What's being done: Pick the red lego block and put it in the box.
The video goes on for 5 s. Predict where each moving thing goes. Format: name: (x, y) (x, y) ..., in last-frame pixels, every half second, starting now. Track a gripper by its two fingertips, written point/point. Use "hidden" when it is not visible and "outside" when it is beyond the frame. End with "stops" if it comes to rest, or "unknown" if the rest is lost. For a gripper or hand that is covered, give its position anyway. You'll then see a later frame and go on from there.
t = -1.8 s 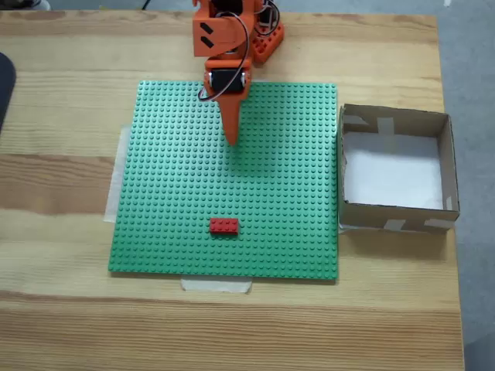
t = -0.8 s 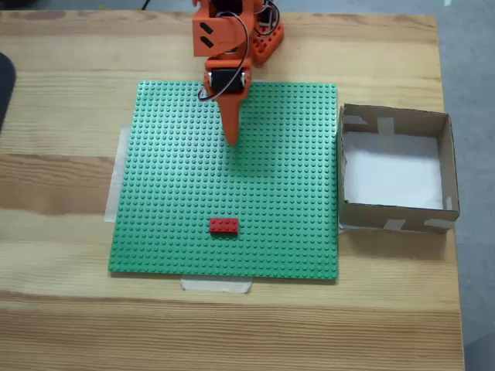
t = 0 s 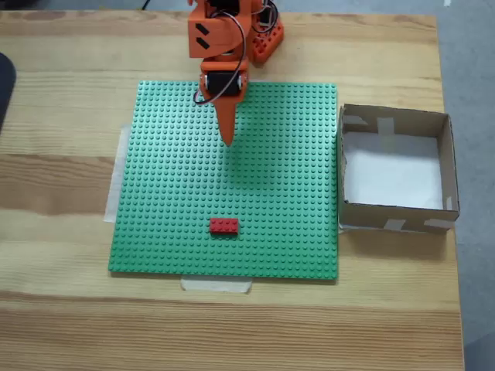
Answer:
orange gripper: (228, 145)/(229, 142) (218, 151)/(219, 148) (214, 169)/(215, 165) (215, 192)/(215, 183) (216, 217)/(216, 197) (220, 233)/(220, 209) (223, 242)/(222, 216) (224, 245)/(223, 219) (224, 244)/(223, 220) stops

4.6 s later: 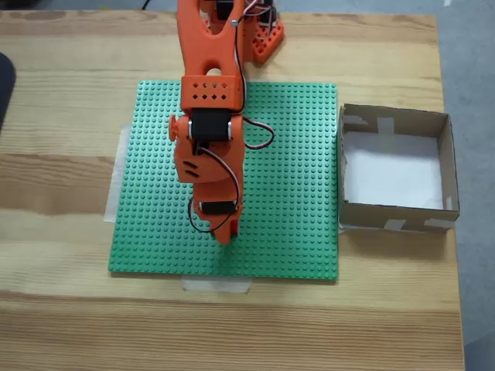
red lego block: (224, 227) (223, 226) (222, 225) (226, 220) (278, 188) (356, 150) (405, 131) (410, 142) (407, 143) (403, 143) (398, 144)
orange gripper: (224, 243)/(224, 221) (222, 239)/(223, 220) (221, 236)/(222, 220) (224, 229)/(225, 214) (279, 196)/(277, 183) (360, 156)/(353, 145) (411, 137)/(401, 128) (418, 148)/(406, 138) (415, 148)/(403, 139) (411, 148)/(399, 139) (407, 148)/(394, 140)

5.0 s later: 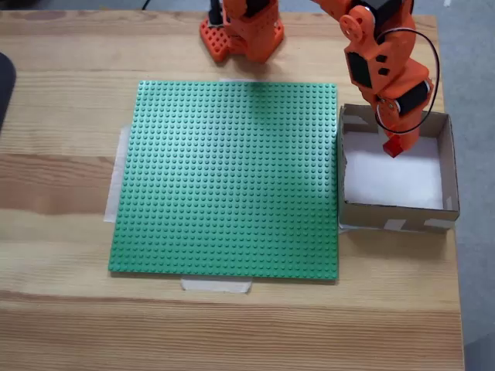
red lego block: (398, 144) (399, 145) (396, 166) (394, 184) stops
orange gripper: (407, 148)/(394, 140) (408, 149)/(394, 140) (389, 136)/(379, 129) (363, 125)/(356, 120) (308, 125)/(304, 121) (252, 124)/(252, 123) (232, 136)/(233, 134) (227, 142)/(228, 140) (225, 147)/(225, 144) stops

